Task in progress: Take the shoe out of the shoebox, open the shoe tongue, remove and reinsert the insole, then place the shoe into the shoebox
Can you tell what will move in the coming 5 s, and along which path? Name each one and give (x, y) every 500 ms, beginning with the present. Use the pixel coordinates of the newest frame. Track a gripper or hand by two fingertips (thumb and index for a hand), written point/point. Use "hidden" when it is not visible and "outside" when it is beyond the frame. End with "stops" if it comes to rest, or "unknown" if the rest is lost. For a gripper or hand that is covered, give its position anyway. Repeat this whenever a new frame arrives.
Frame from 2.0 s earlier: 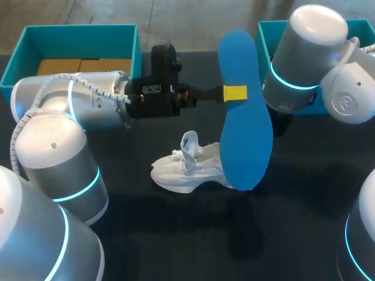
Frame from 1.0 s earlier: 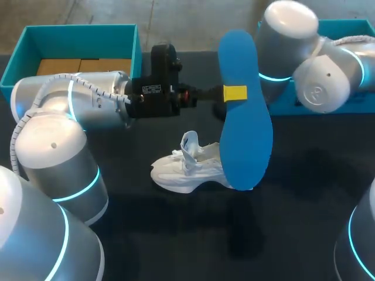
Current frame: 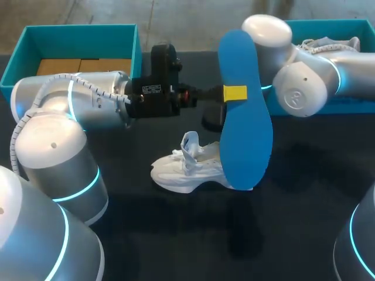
white sneaker: (202, 167) (202, 154) (205, 148) (209, 146) (212, 145) (217, 144) (220, 143) (216, 145) stops
hand on the left: outside outside (369, 10)/(365, 11) (358, 11)/(354, 12) (347, 12)/(343, 13) (347, 13)/(343, 15) stops
robot's right gripper: (225, 158)/(225, 155) (224, 155)/(225, 154) (225, 155)/(226, 154) (225, 156)/(226, 156) (228, 154)/(229, 154) (229, 156)/(230, 156) (229, 156)/(230, 156) (226, 158)/(227, 158) (217, 155)/(234, 156) (221, 138)/(245, 144) (230, 129)/(248, 136)

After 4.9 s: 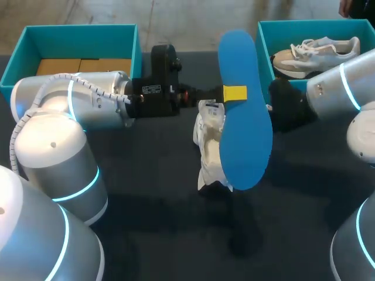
blue and black insole: (244, 113) (244, 113) (235, 104) (222, 94) (205, 91) (200, 90) (200, 96) (196, 108) (198, 111) (207, 110) (217, 112)
robot's left gripper: (246, 93)/(246, 92) (246, 93)/(246, 92) (243, 90)/(243, 90) (225, 89)/(225, 90) (206, 88)/(205, 90) (201, 87)/(200, 89) (202, 91)/(202, 94) (197, 104)/(196, 106) (197, 112)/(197, 113) (208, 112)/(208, 113) (221, 114)/(220, 116)
robot's right gripper: (229, 129)/(248, 136) (231, 130)/(248, 137) (233, 117)/(249, 128) (241, 105)/(254, 119) (244, 98)/(254, 116) (247, 97)/(254, 116) (248, 97)/(254, 117) (245, 92)/(253, 116) (243, 87)/(250, 113) (236, 80)/(242, 107) (227, 89)/(231, 104)

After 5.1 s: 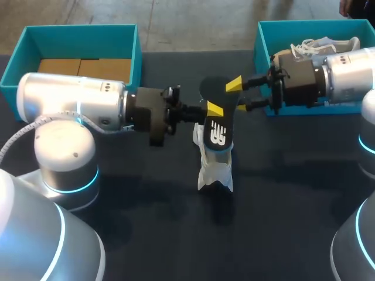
blue and black insole: (219, 113) (221, 111) (223, 114) (223, 121) (221, 122) (219, 123) (217, 124) (217, 124) (217, 123) (219, 122) (223, 118)
robot's left gripper: (222, 114)/(222, 115) (225, 115)/(224, 116) (225, 109)/(220, 122) (213, 90)/(195, 118) (211, 84)/(183, 107) (216, 75)/(180, 87) (223, 70)/(183, 72) (229, 70)/(189, 68) (232, 69)/(191, 67) (230, 66)/(190, 72) (228, 59)/(192, 73)
robot's right gripper: (226, 90)/(229, 103) (226, 96)/(226, 98) (228, 99)/(228, 101) (228, 105)/(228, 107) (226, 107)/(226, 108) (223, 108)/(223, 109) (222, 108)/(222, 109) (222, 108)/(222, 109) (222, 107)/(222, 108) (223, 106)/(224, 107) (228, 102)/(229, 103)

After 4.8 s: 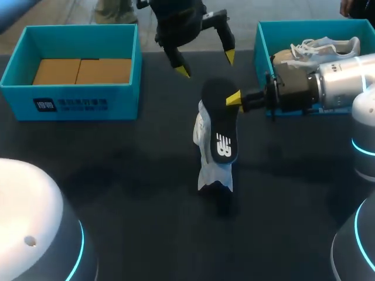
blue and black insole: (221, 119) (226, 116) (231, 112) (228, 111) (225, 109) (222, 109) (218, 111) (218, 111) (216, 115) (214, 120) (214, 120)
robot's left gripper: (229, 62)/(191, 74) (224, 56)/(192, 75) (214, 60)/(190, 84) (210, 72)/(195, 98) (210, 75)/(202, 101) (214, 74)/(211, 99) (218, 80)/(217, 92) (219, 87)/(219, 89) (218, 97)/(218, 99) (216, 100)/(215, 102) (216, 100)/(215, 102)
robot's right gripper: (226, 104)/(226, 105) (231, 100)/(232, 101) (236, 96)/(236, 97) (238, 90)/(238, 91) (235, 88)/(235, 89) (228, 91)/(228, 92) (223, 93)/(223, 95) (224, 93)/(224, 94) (229, 87)/(231, 105) (242, 88)/(245, 118) (243, 89)/(246, 118)

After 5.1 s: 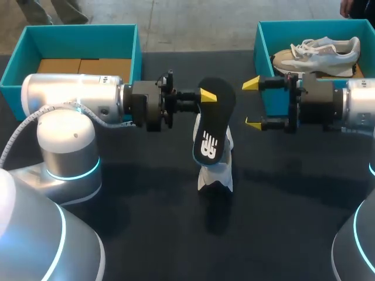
blue and black insole: (214, 120) (207, 120) (205, 119) (204, 124) (204, 128) (204, 128) (207, 127) stops
robot's left gripper: (216, 100)/(215, 102) (211, 106)/(211, 108) (207, 110)/(207, 113) (206, 122)/(206, 125) (205, 127)/(205, 129) (205, 127)/(205, 129) (208, 129)/(208, 131) (210, 128)/(210, 130) (212, 132)/(212, 135) stops
robot's right gripper: (243, 89)/(246, 118) (244, 97)/(248, 126) (239, 115)/(248, 139) (232, 135)/(246, 158) (233, 144)/(247, 167) (233, 144)/(247, 168) (231, 149)/(247, 168) (230, 147)/(247, 164) (230, 150)/(248, 163) stops

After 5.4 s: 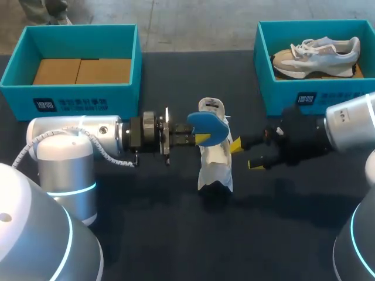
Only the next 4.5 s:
hand on the left: outside outside outside outside outside (242, 8)/(238, 11) (206, 16)/(203, 20) (200, 21)/(197, 25) (203, 23)/(201, 27) (204, 23)/(202, 27)
hand on the right: outside outside outside outside outside (335, 17)/(340, 21) (300, 16)/(305, 19) (292, 16)/(296, 19) (295, 17)/(300, 20) (295, 17)/(301, 20)
robot's right gripper: (231, 150)/(248, 164) (235, 152)/(251, 160) (238, 159)/(254, 164) (239, 163)/(255, 168) (240, 167)/(255, 170) (240, 165)/(256, 168) (240, 166)/(256, 168) (240, 166)/(256, 168) (239, 167)/(255, 165) (239, 165)/(255, 163)

